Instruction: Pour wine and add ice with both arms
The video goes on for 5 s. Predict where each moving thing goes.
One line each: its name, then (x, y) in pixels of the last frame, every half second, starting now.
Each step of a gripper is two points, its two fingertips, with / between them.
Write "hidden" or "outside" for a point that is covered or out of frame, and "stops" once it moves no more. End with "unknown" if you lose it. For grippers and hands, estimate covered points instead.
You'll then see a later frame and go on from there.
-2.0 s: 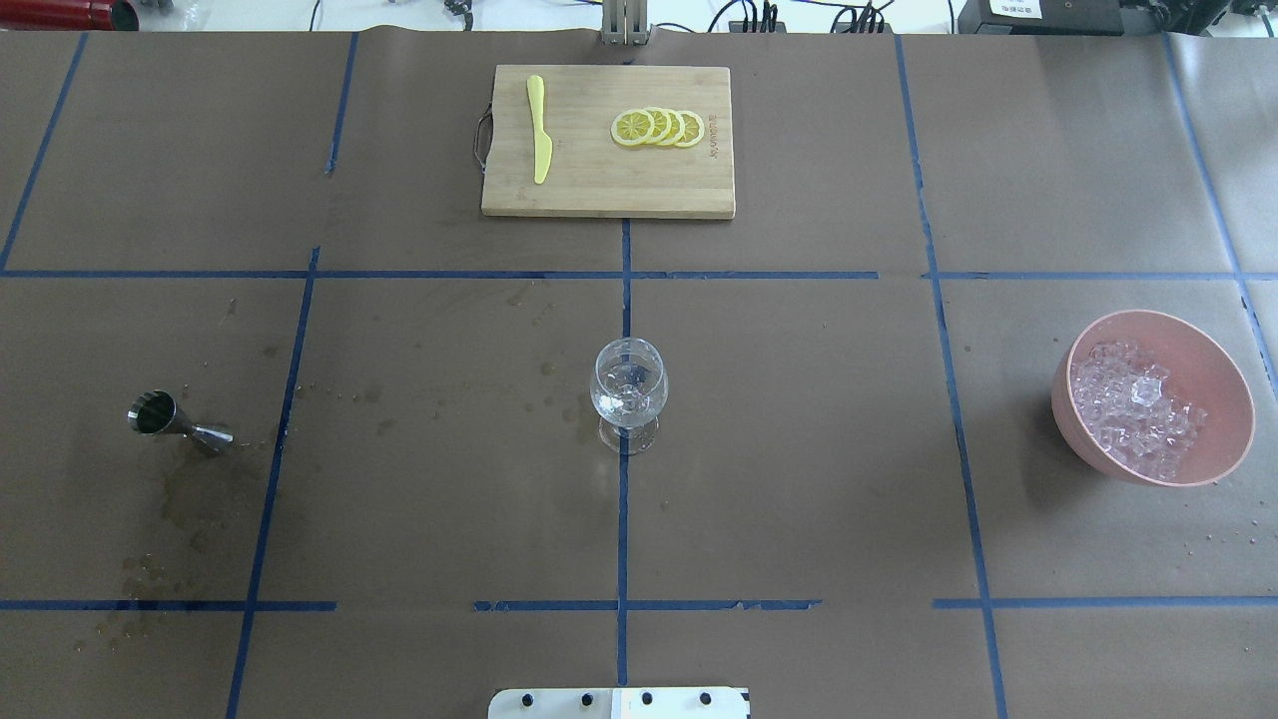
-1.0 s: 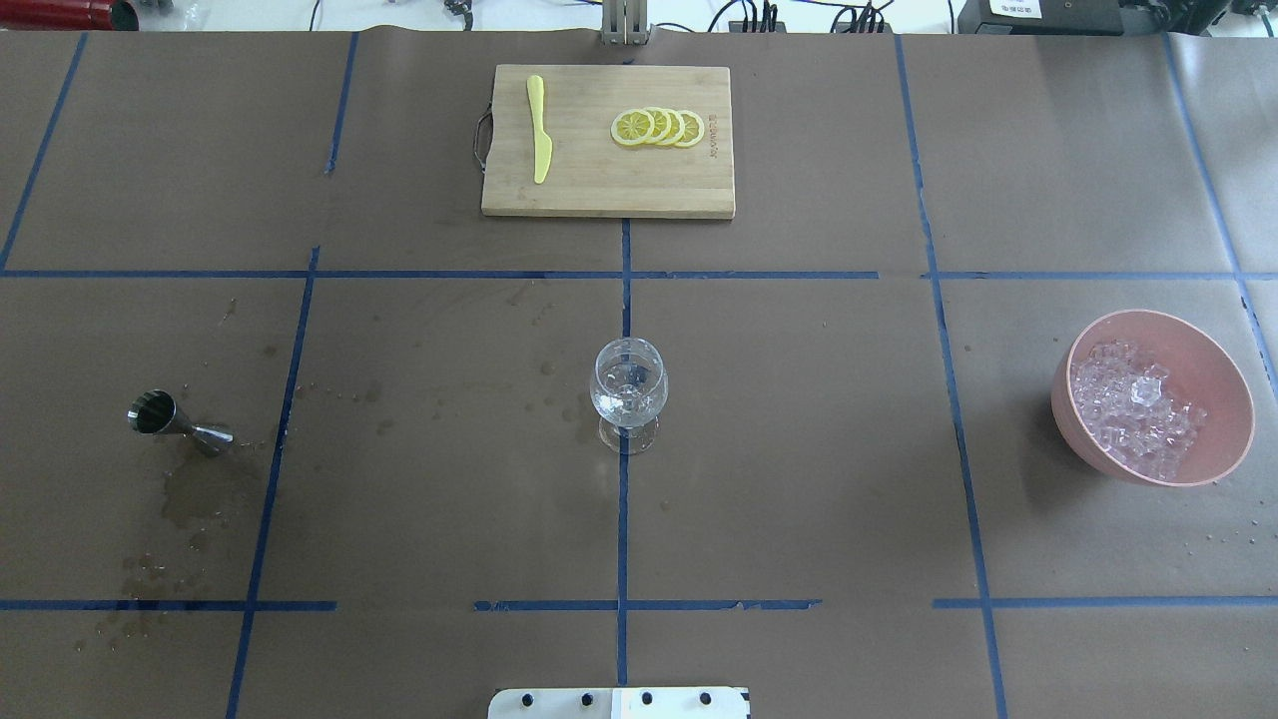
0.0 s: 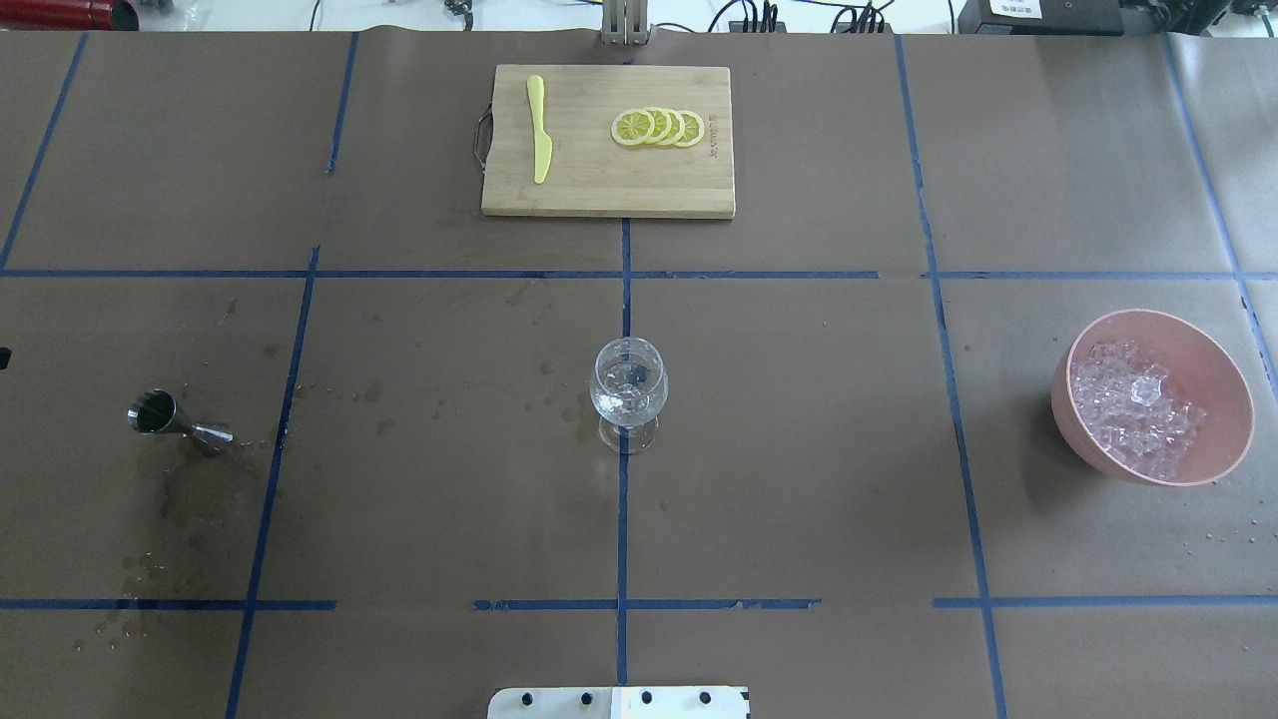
robot's left gripper: outside/(10, 360) outside/(42, 408) (38, 418)/(100, 453) (81, 437)/(150, 469) (103, 449)/(174, 477) (130, 450)/(200, 470) (139, 434)/(212, 449) (151, 431)/(224, 444) (152, 421)/(217, 432) (152, 415)/(211, 424) (162, 414)/(210, 421)

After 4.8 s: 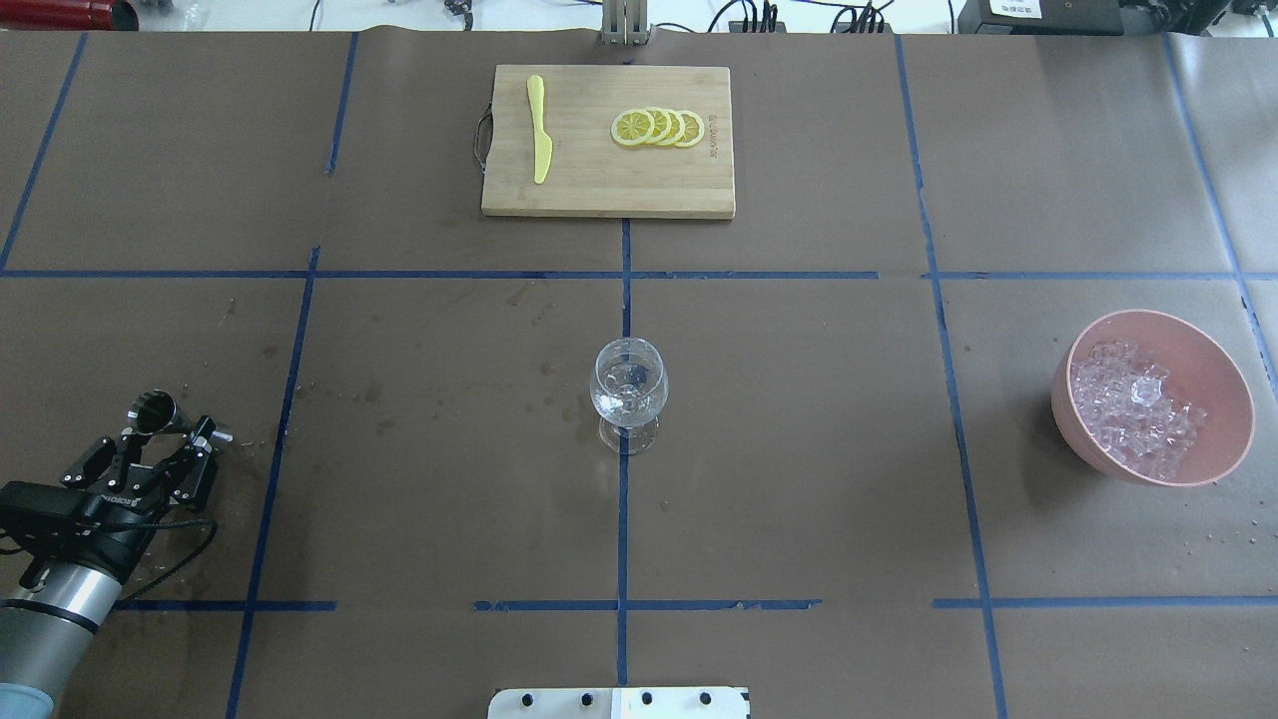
steel jigger: (180, 421) (189, 418) (199, 415) (250, 390) (355, 380) (467, 372) (537, 365) (567, 356) (569, 343) (546, 326) (541, 324)
robot's left gripper: (157, 414)/(210, 422) (186, 412)/(212, 416) (213, 406)/(229, 409) (265, 380)/(283, 385) (377, 362)/(396, 369) (487, 361)/(506, 371) (526, 349)/(542, 362) (542, 346)/(556, 360) (557, 327)/(567, 343) (541, 306)/(546, 323) (537, 301)/(538, 318)

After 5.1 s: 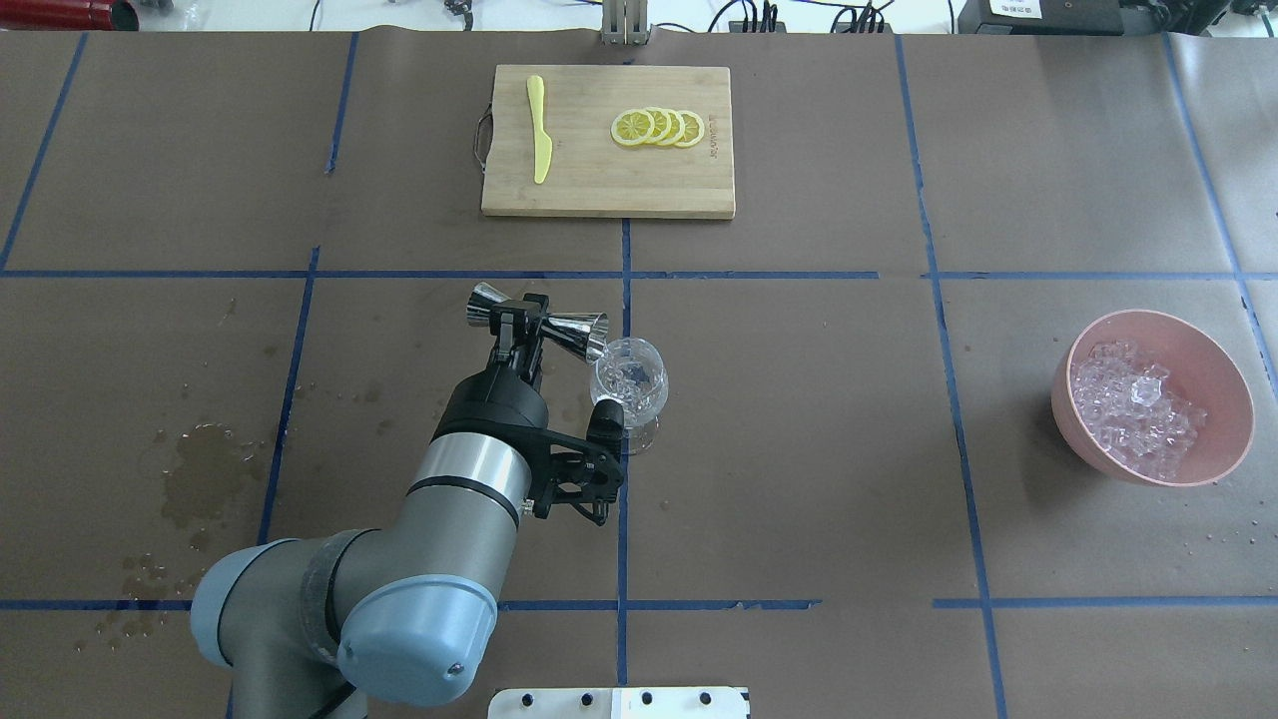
steel jigger: (541, 324) (548, 324) (512, 320) (376, 340) (273, 359) (220, 375) (190, 388) (200, 395) (202, 399) stops
robot's left gripper: (538, 301)/(538, 319) (546, 303)/(546, 321) (503, 301)/(516, 317) (379, 332)/(398, 342) (251, 359)/(267, 365) (200, 374)/(216, 379) (208, 384)/(224, 388) (216, 390)/(232, 395) (219, 392)/(235, 397) (215, 392)/(238, 399) (180, 398)/(236, 419)
robot's right gripper: outside (1262, 226)/outside (1222, 232)/outside (1213, 235)/(1272, 229) (1211, 231)/(1272, 228) (1212, 230)/(1273, 228) (1215, 236)/(1276, 234) stops

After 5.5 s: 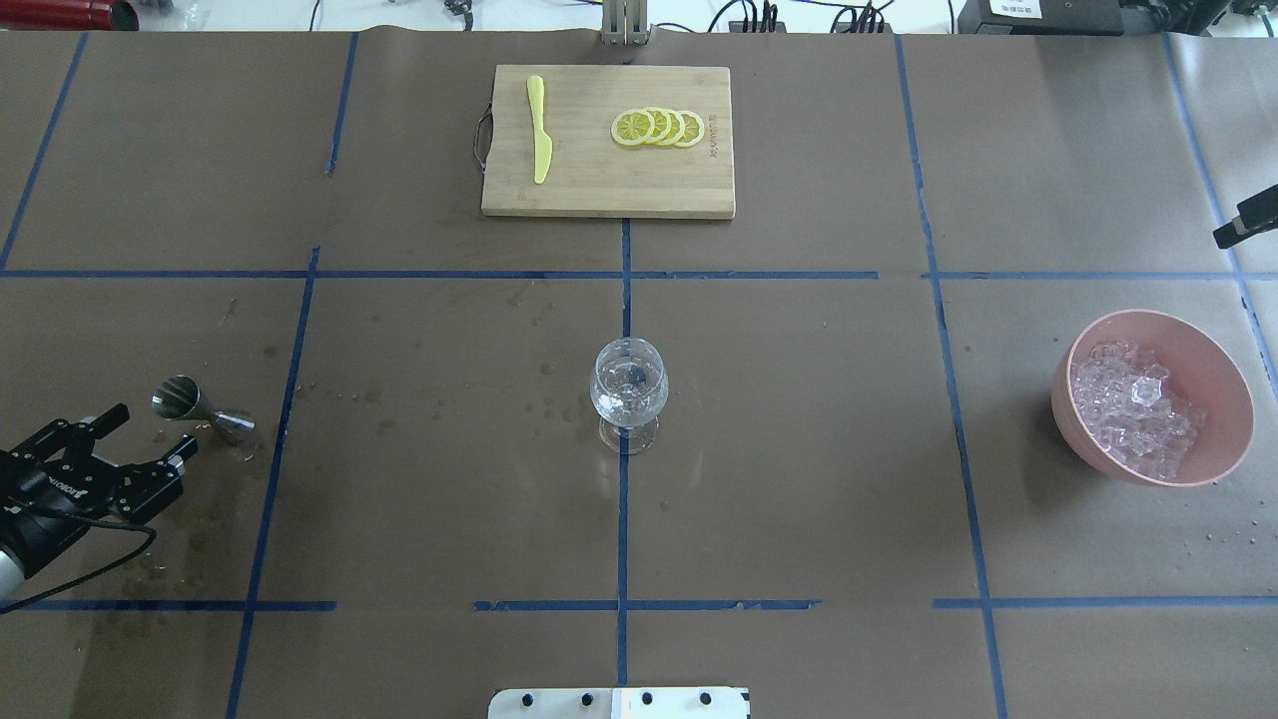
clear ice cube: (1146, 389) (1146, 389) (1146, 389) (1146, 389) (1146, 389) (1146, 389) (1145, 392) (1123, 383) (1022, 331) (893, 299) (695, 335)
robot's left gripper: (128, 412)/(192, 443) (42, 430)/(106, 465) outside/(42, 431) outside/(0, 342) outside outside outside outside outside stops
robot's right gripper: (1218, 242)/outside (1210, 229)/(1274, 232) (1207, 264)/(1273, 269) (1157, 337)/(1228, 346) (1128, 359)/(1204, 378) (1122, 376)/(1196, 395) (1120, 387)/(1176, 400) (1131, 388)/(1149, 392) (1094, 324)/(1112, 330) (879, 289)/(895, 301) (672, 325)/(689, 339)

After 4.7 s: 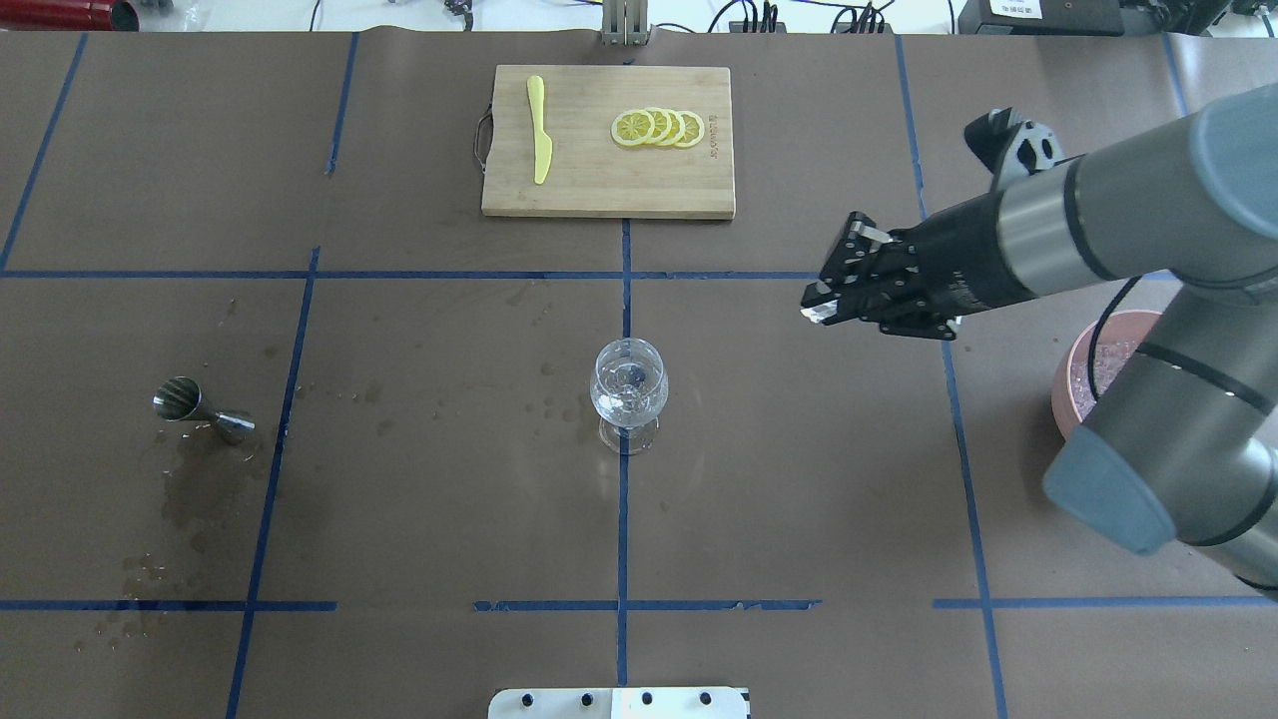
clear ice cube: (819, 310) (657, 345) (635, 368) (629, 379) stops
robot's right gripper: (803, 301)/(819, 313) (638, 335)/(655, 348) (614, 332)/(646, 358) (622, 310)/(692, 371) (842, 270)/(914, 315) (1085, 226)/(1166, 246) (1255, 223)/outside outside outside outside outside

